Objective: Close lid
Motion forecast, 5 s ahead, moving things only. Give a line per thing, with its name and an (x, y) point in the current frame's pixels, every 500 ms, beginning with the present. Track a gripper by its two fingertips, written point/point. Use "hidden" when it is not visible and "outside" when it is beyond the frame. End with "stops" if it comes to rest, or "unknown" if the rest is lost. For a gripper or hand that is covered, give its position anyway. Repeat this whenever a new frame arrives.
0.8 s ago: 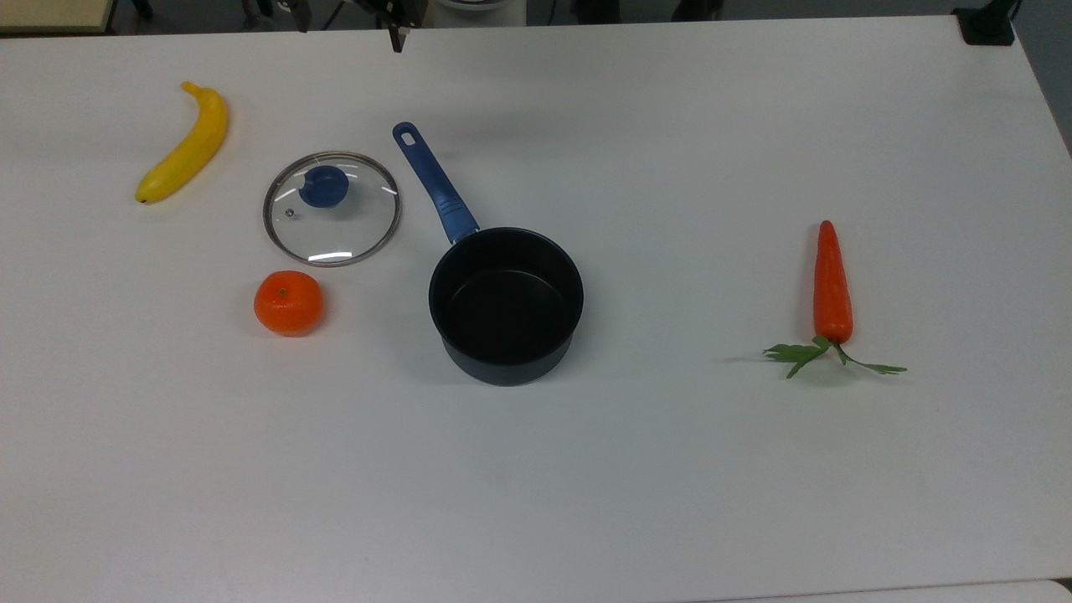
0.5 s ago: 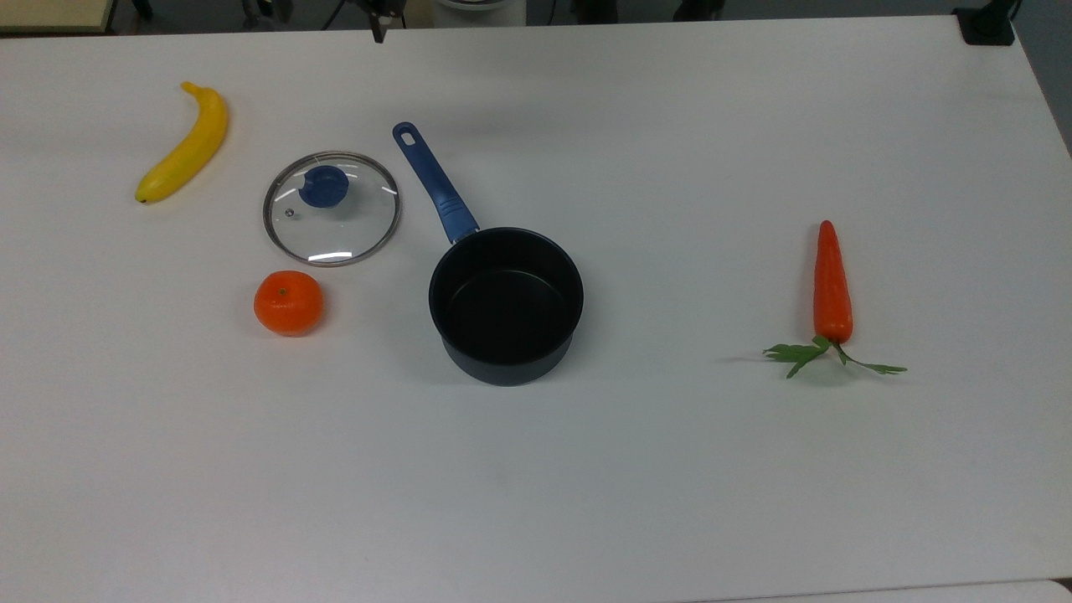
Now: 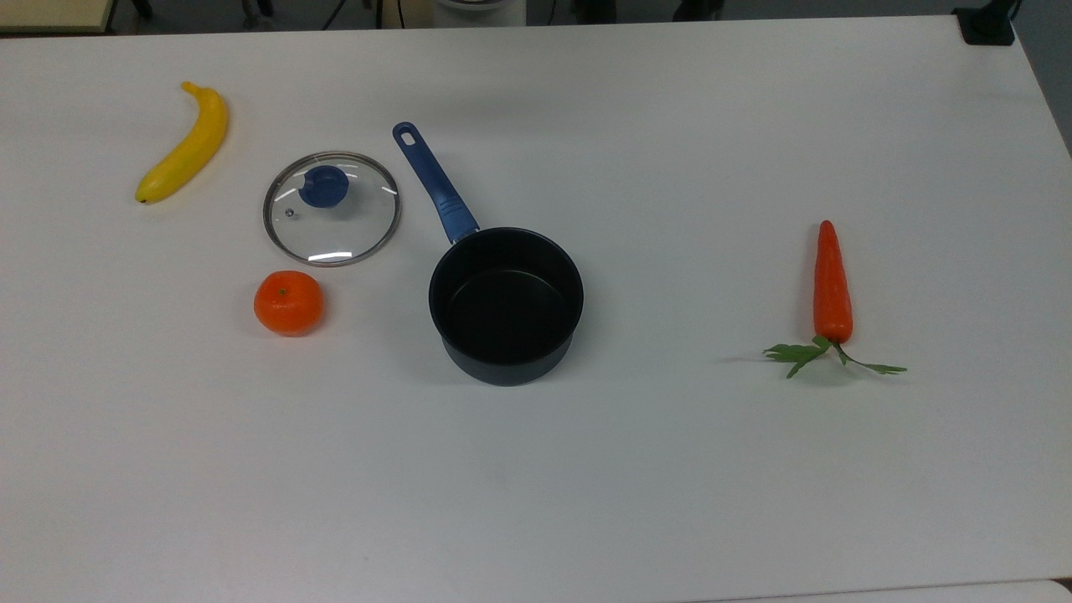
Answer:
glass lid with blue knob: (332, 208) (332, 208) (332, 208) (332, 208) (332, 208) (332, 208) (328, 206) (321, 197) (301, 165) (373, 195) (459, 238)
gripper: outside/(366, 2) outside/(312, 2) (204, 17)/(278, 36) (238, 102)/(306, 120) (256, 149)/(324, 163) (281, 176)/(349, 188) (296, 185)/(350, 194) (299, 186)/(342, 193) (267, 126)/(313, 136) (351, 160)/(399, 176) (445, 209)/(492, 226)

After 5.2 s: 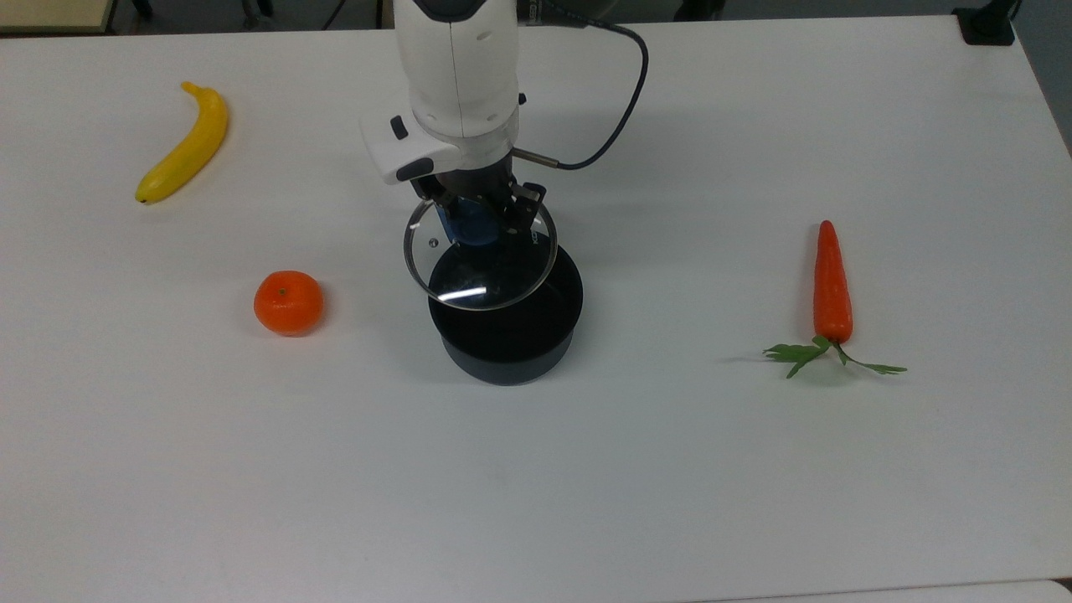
glass lid with blue knob: (481, 248) (509, 275) (509, 285) (508, 290) (509, 293) (508, 293) (507, 291) (503, 281) stops
gripper: (456, 218)/(503, 235) (484, 244)/(530, 260) (486, 255)/(532, 273) (486, 258)/(532, 277) (487, 261)/(533, 280) (487, 263)/(534, 283) (483, 255)/(539, 278) (489, 247)/(536, 267) (471, 233)/(543, 263) (375, 130)/(461, 140) (285, 46)/(372, 55)

